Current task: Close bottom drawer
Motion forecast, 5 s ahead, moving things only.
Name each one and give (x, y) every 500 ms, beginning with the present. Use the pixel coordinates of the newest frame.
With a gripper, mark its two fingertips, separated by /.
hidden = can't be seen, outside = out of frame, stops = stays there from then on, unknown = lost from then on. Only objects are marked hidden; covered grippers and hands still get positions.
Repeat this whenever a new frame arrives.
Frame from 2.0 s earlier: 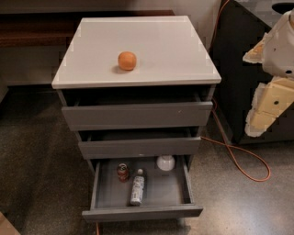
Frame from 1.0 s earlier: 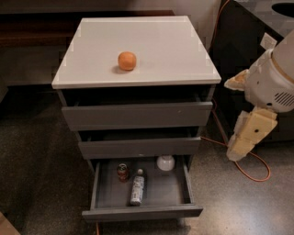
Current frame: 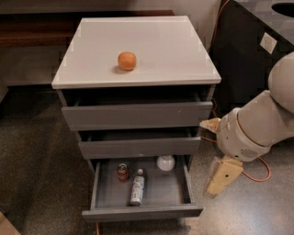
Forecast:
robot gripper: (200, 124)/(208, 196) (194, 134)/(198, 202) (186, 141)/(188, 205) (180, 146)/(182, 206) (177, 149)/(181, 208) (170, 152)/(178, 208) (164, 155)/(174, 207) (162, 163)/(171, 212) (159, 171)/(168, 216) (159, 175)/(167, 219) (159, 178)/(167, 221)

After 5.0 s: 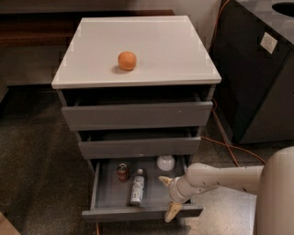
gray drawer: (142, 189) (142, 189) (142, 189) (142, 189) (142, 189) (142, 188) (142, 185) (142, 180) (142, 178) (141, 176) (141, 173)
red soda can: (123, 173) (123, 173) (123, 173) (123, 173) (123, 173) (123, 171) (123, 168) (123, 163) (123, 160) (123, 159) (124, 156)
plastic bottle with white cap: (138, 188) (138, 188) (138, 188) (138, 188) (138, 188) (138, 186) (138, 182) (137, 176) (137, 174) (137, 173) (137, 168)
white bowl: (166, 162) (166, 162) (166, 162) (166, 162) (166, 162) (166, 161) (165, 158) (165, 153) (164, 151) (164, 151) hidden
robot gripper: (159, 178)/(167, 221) (158, 188)/(163, 224) (155, 207)/(155, 220) (153, 220)/(154, 222) (153, 222)/(154, 224) (154, 220)/(155, 222) (158, 213)/(158, 215) (159, 206)/(160, 208) (160, 203)/(161, 206) (159, 202)/(160, 204) (158, 196)/(159, 199)

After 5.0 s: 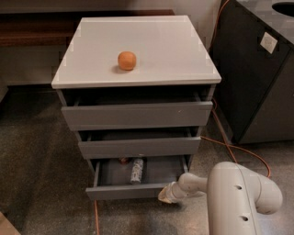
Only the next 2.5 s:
gray drawer: (141, 173) (141, 169) (141, 165) (140, 163) (140, 160) (140, 159)
plastic bottle with white cap: (137, 168) (137, 164) (137, 160) (137, 157) (137, 154) (136, 151)
robot gripper: (158, 196)/(159, 199) (158, 190)/(159, 193) (159, 184)/(160, 186) (159, 181)/(160, 183) (158, 177)/(159, 179) (158, 175)/(159, 177)

